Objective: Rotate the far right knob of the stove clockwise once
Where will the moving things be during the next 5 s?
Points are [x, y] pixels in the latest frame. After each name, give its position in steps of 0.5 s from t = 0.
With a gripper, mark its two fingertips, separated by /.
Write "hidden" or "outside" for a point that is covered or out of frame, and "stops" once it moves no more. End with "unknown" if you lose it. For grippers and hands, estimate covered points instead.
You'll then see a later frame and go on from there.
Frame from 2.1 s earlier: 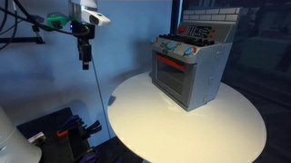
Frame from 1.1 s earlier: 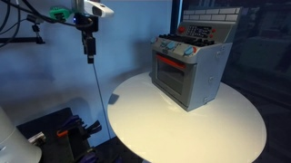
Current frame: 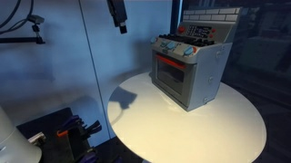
gripper: [123, 34]/[118, 28] [148, 35]/[141, 30] [164, 37]/[155, 31] [165, 36]/[156, 31] [166, 40]/[157, 34] [177, 40]/[169, 34] [188, 44]/[179, 37] [190, 48]/[181, 40] [190, 50]/[182, 41] [191, 50]/[182, 42] [191, 50]/[184, 43]

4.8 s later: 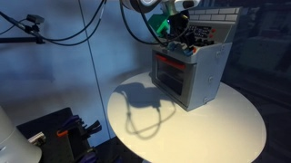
gripper: [191, 50]/[184, 43] [191, 50]/[184, 44] [190, 50]/[185, 45] [191, 50]/[186, 45] [191, 50]/[188, 46] [191, 48]/[190, 47] stops

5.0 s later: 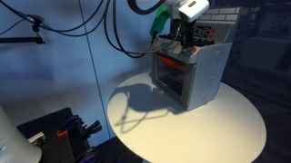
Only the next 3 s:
gripper: [190, 50]/[191, 47] [188, 52]/[190, 40] [182, 54]/[183, 41] [171, 58]/[171, 47] [159, 58]/[158, 50] [157, 57]/[152, 54] [156, 55]/[147, 54]

